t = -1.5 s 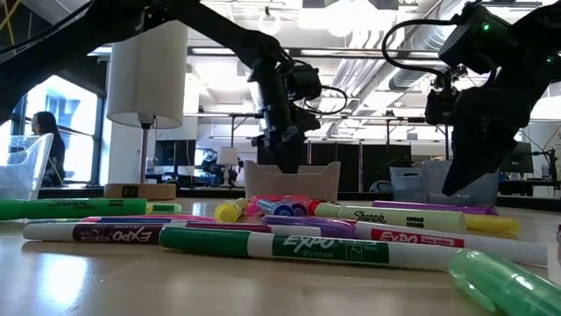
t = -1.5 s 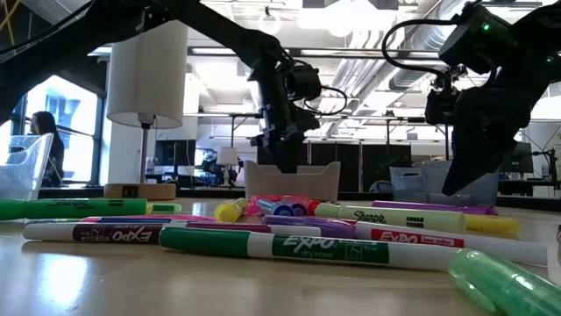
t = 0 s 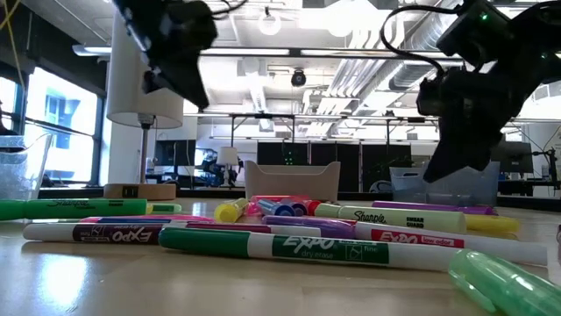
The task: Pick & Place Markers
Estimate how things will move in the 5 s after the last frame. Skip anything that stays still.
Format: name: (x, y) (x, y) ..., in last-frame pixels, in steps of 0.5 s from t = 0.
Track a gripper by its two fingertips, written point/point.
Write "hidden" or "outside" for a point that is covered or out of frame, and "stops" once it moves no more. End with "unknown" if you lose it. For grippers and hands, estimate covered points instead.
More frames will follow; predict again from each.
robot's left gripper: (202, 106)/(202, 106) (143, 119)/(143, 119) (135, 123)/(135, 123) stops
robot's right gripper: (421, 179)/(421, 180) (401, 147)/(401, 147) (394, 112)/(394, 112) (403, 163)/(403, 163) (396, 185)/(402, 184) (395, 203)/(402, 201) (391, 210)/(398, 209) (385, 202)/(393, 201) (375, 199)/(383, 199) (378, 207)/(386, 207) (396, 221)/(403, 220)

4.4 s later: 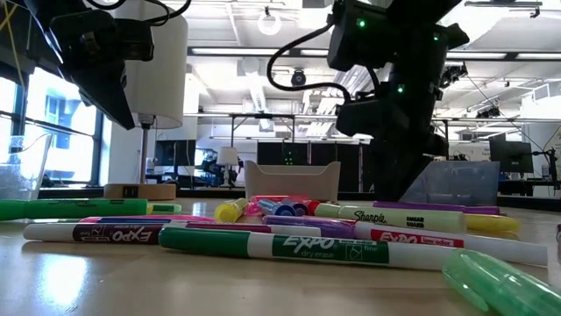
robot's left gripper: (133, 125)/(133, 125) (134, 124)/(134, 124) (147, 116)/(147, 116) (189, 80)/(189, 77) (259, 11)/outside outside outside outside outside outside outside
robot's right gripper: (378, 207)/(386, 207) (392, 219)/(400, 218) (403, 219)/(405, 219) (390, 105)/(391, 106) (339, 6)/(340, 9) outside outside outside outside outside outside

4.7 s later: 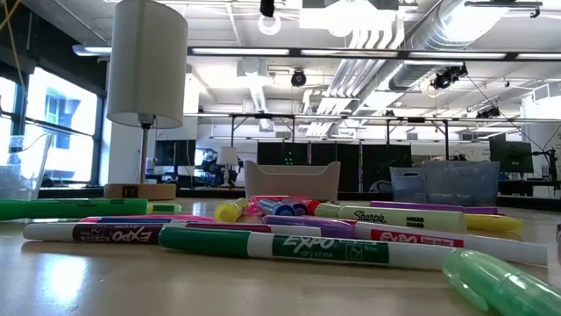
dark purple marker: hidden hidden hidden (291, 22) (290, 107) (288, 158) hidden hidden hidden hidden hidden
robot's left gripper: outside outside outside (331, 47)/(333, 44) (291, 132)/(293, 130) (287, 171)/(289, 171) (288, 175)/(293, 174) (276, 144)/(280, 139) (233, 165)/(239, 162) (238, 194)/(244, 192) (244, 195)/(250, 193)
robot's right gripper: outside outside outside outside/(333, 0) (348, 53)/(361, 64) (349, 54)/(361, 64) (350, 55)/(361, 64) stops

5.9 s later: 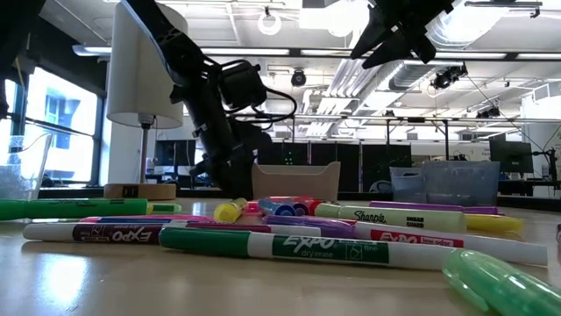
orange marker: (270, 200) (269, 200) (267, 200) (265, 200) (242, 200) hidden hidden hidden hidden hidden (61, 197)
robot's left gripper: (246, 205)/(253, 203) (259, 196)/(267, 193) (256, 200)/(264, 198) (249, 210)/(256, 210) (218, 214)/(219, 214) (188, 145)/(189, 144) (81, 82)/(81, 82) outside (30, 72)/(30, 72) (128, 112)/(128, 112) (80, 176)/(80, 176)
robot's right gripper: (351, 59)/(361, 67) (351, 59)/(361, 67) (351, 59)/(361, 67) (351, 59)/(361, 67) (350, 58)/(360, 67) (354, 63)/(363, 72) stops

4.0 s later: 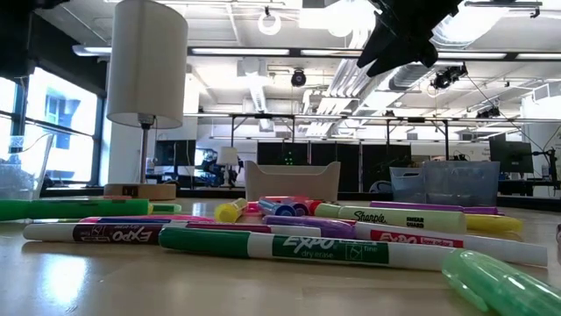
orange marker: hidden hidden (61, 197) (61, 197) (61, 197) (65, 197) (67, 197) (70, 197) (78, 197) (83, 197) (83, 197)
robot's left gripper: (30, 72)/(30, 72) (128, 112)/(128, 112) (80, 176)/(80, 176) (61, 185)/(61, 185) (44, 194)/(44, 194) (44, 194)/(44, 194) (63, 199)/(63, 199) (64, 180)/(64, 180) (27, 203)/(27, 203) (62, 196)/(62, 196) (73, 190)/(76, 191)

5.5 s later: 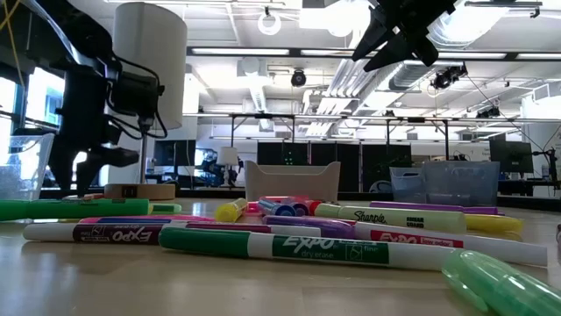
orange marker: (83, 197) (80, 197) (75, 196) (88, 163) (44, 116) hidden hidden hidden hidden hidden hidden
robot's left gripper: (65, 194)/(78, 197) (57, 211)/(61, 212) (51, 199)/(52, 199) (68, 159)/(70, 159) (13, 95)/(15, 94) outside outside (78, 107)/(91, 96) (202, 121)/(209, 112) (190, 122)/(192, 118) (170, 100)/(170, 95)
robot's right gripper: (352, 61)/(362, 70) (352, 61)/(362, 70) (352, 60)/(362, 70) (352, 60)/(361, 70) (352, 60)/(361, 70) (352, 60)/(361, 70) (352, 60)/(361, 70) (351, 60)/(360, 70) (348, 64)/(356, 76) (350, 114)/(355, 119) (395, 138)/(395, 138)

